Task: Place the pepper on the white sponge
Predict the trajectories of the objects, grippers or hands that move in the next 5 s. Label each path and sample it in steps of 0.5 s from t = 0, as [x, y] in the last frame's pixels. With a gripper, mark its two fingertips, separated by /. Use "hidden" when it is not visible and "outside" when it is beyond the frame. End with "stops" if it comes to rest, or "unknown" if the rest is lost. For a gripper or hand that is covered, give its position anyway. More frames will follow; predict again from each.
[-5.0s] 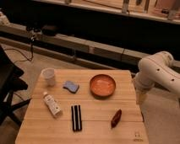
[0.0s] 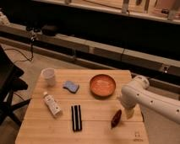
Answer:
robot's right gripper: [128, 118]/[117, 99] [128, 118]/[117, 100] [128, 119]/[117, 101] [128, 119]/[117, 102] [128, 119]/[117, 102] stops

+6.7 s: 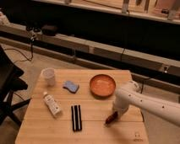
dark red pepper: [112, 118] [111, 115] [109, 111] [106, 107] [104, 103] [101, 98] [98, 93] [95, 89] [91, 87] [89, 85] [87, 83]
robot's right gripper: [116, 115]/[115, 114] [115, 113]/[114, 112] [112, 108]/[111, 107] [110, 105]/[109, 104] [107, 100]/[106, 99] [103, 95]/[102, 94] [100, 90]/[99, 89] [97, 87]/[96, 86] [95, 85]/[90, 84] [94, 83]/[88, 82] [89, 81]/[88, 81]

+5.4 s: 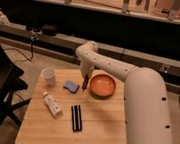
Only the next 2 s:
dark red pepper: [85, 82] [84, 82] [82, 82] [80, 82] [78, 83]
robot's right gripper: [87, 80]/[86, 80] [85, 79]/[84, 79] [83, 80]/[81, 80] [80, 80]/[79, 80] [79, 81]/[77, 81]

